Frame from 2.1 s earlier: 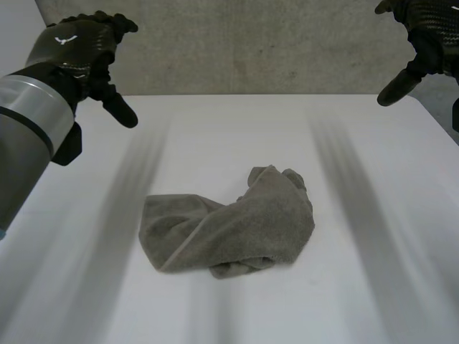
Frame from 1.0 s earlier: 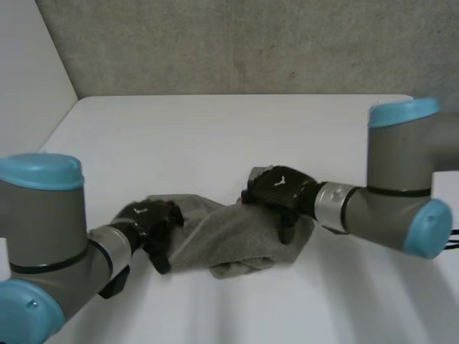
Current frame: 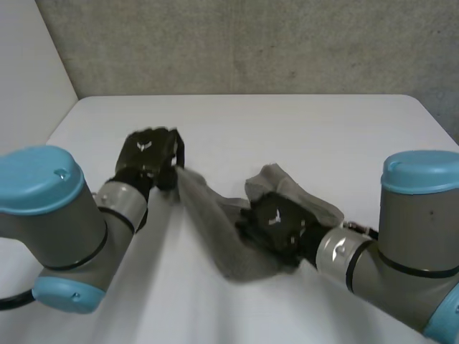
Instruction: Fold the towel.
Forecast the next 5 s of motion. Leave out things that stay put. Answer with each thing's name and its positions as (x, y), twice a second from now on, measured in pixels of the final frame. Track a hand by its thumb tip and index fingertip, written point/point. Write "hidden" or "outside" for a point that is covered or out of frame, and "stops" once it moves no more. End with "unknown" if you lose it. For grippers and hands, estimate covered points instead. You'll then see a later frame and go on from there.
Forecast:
gray towel: (252, 223) (251, 225) (251, 217) (252, 159) (255, 88) (255, 195) (258, 195) (258, 195) (264, 192) (275, 189) (281, 194)
left robot hand: (171, 183)/(180, 168) (162, 218)/(174, 201) (160, 212)/(173, 195) (153, 152)/(164, 135) (144, 103)/(152, 86) (159, 204)/(170, 185) (154, 208)/(167, 187) (154, 211)/(167, 189) (155, 210)/(168, 188) (160, 209)/(172, 188) (164, 212)/(176, 192)
right robot hand: (288, 264)/(240, 228) (295, 224)/(256, 175) (289, 186)/(264, 155) (294, 144)/(275, 122) (321, 109)/(303, 82) (323, 200)/(304, 172) (353, 192)/(340, 165) (341, 198)/(325, 161) (348, 192)/(336, 168) (374, 178)/(360, 157) (385, 181)/(370, 160)

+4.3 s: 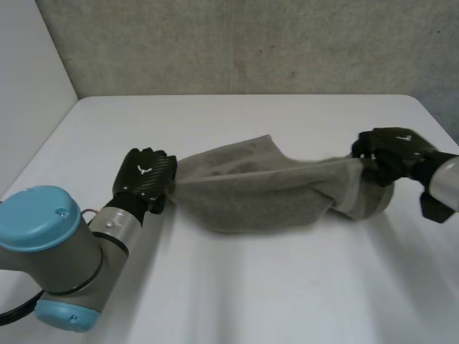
gray towel: (273, 188) (279, 192) (284, 196) (289, 149) (275, 146) (252, 95) (242, 163) (243, 193) (249, 197) (255, 201) (257, 193)
left robot hand: (158, 208)/(171, 186) (162, 211)/(175, 191) (166, 214)/(178, 195) (145, 144)/(157, 125) (127, 95)/(139, 77) (113, 40)/(125, 23) (135, 149)/(146, 128) (141, 187)/(152, 165) (141, 192)/(151, 170) (140, 195)/(151, 173) (134, 182)/(145, 160)
right robot hand: (369, 176)/(356, 156) (380, 180)/(366, 159) (391, 183)/(376, 161) (425, 114)/(412, 90) (414, 87)/(399, 63) (381, 37)/(366, 19) (334, 156)/(315, 136) (336, 198)/(316, 176) (348, 224)/(325, 197) (357, 255)/(332, 221) (356, 232)/(334, 203)

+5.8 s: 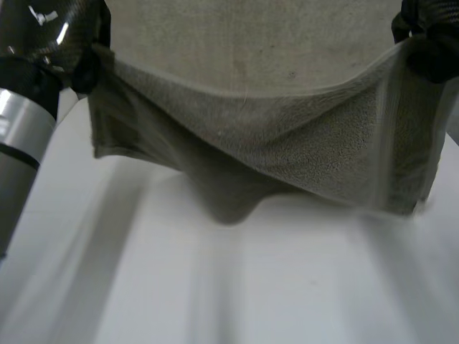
gray towel: (276, 136) (257, 124) (240, 105) (239, 140) (243, 168) (247, 168) (248, 168) (249, 168) (251, 164) (259, 155) (258, 139)
left robot hand: (87, 77)/(105, 49) (116, 48)/(129, 27) (119, 105)/(132, 83) (129, 170)/(144, 147) (142, 208)/(158, 183) (153, 205)/(169, 177) (163, 196)/(176, 171) (164, 198)/(173, 174) (142, 186)/(151, 163) (105, 168)/(119, 142) (94, 150)/(109, 122)
right robot hand: (415, 63)/(398, 39) (396, 28)/(381, 13) (364, 100)/(348, 79) (364, 167)/(348, 144) (373, 197)/(359, 177) (382, 189)/(372, 173) (386, 186)/(376, 171) (391, 184)/(381, 169) (397, 172)/(388, 157) (416, 143)/(405, 126) (415, 123)/(403, 106)

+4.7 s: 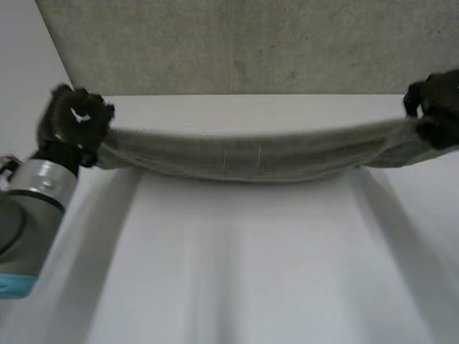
gray towel: (262, 152) (256, 131) (251, 109) (242, 144) (250, 182) (253, 200) (253, 195) (253, 195) (253, 195) (265, 199) (276, 204)
left robot hand: (90, 161)/(107, 133) (96, 143)/(111, 115) (101, 124)/(115, 97) (111, 165)/(127, 140) (111, 186)/(130, 162) (125, 188)/(145, 163) (143, 178)/(162, 148) (122, 179)/(142, 127) (135, 199)/(151, 142) stops
right robot hand: (423, 131)/(412, 114) (409, 118)/(396, 100) (396, 105)/(381, 86) (379, 150)/(363, 131) (391, 170)/(372, 153) (386, 180)/(367, 158) (378, 180)/(364, 133) (392, 193)/(369, 137) (389, 229)/(375, 204) (336, 200)/(317, 173) (283, 171)/(260, 142)

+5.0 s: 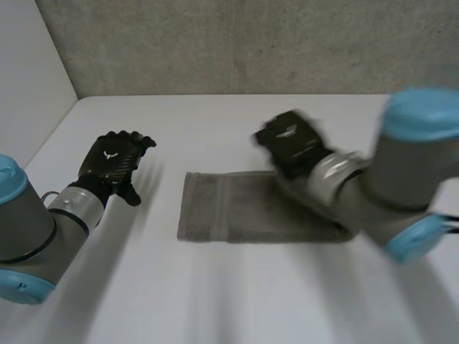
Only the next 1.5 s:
gray towel: (276, 204) (252, 204) (255, 204) (262, 204)
left robot hand: (136, 202)/(153, 145) (155, 189)/(175, 129) (196, 222)/(219, 166) (191, 207)/(215, 143)
right robot hand: (283, 171)/(260, 142) (269, 201)/(224, 149) (339, 244)/(318, 209) (345, 215)/(327, 188)

